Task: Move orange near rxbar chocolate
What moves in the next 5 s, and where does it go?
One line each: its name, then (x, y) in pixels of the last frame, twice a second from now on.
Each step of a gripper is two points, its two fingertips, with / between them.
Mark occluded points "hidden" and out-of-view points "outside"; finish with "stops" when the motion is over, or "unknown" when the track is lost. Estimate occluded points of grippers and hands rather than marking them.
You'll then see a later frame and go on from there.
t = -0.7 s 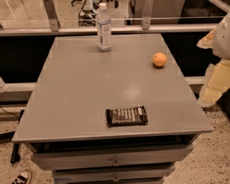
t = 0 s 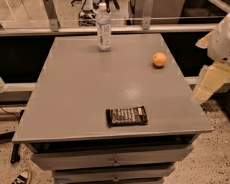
orange: (160, 59) (160, 59) (160, 59) (160, 59) (160, 59) (160, 58) (160, 58) (160, 58) (158, 60) (148, 71) (139, 84)
robot gripper with yellow fingers: (194, 101)/(196, 44) (185, 91)/(197, 42) (176, 80)/(197, 41) (170, 73)/(195, 42) (160, 67)/(185, 45) (156, 65)/(174, 48) (153, 62)/(164, 51) (151, 61)/(156, 53) (149, 64)/(154, 55) (139, 76)/(143, 66) (130, 89)/(132, 78)

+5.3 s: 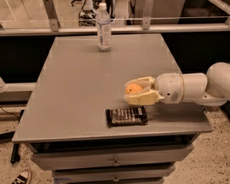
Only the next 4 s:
orange: (134, 92) (141, 98) (146, 102) (149, 105) (152, 105) (155, 106) (155, 107) (154, 106) (153, 106)
robot gripper with yellow fingers: (125, 98)/(126, 86) (132, 105)/(133, 91) (137, 110)/(138, 95) (141, 113)/(141, 98) (144, 113)/(142, 97) (149, 125)/(144, 92) (161, 123)/(154, 84) (175, 116)/(167, 74) (190, 109)/(181, 65)

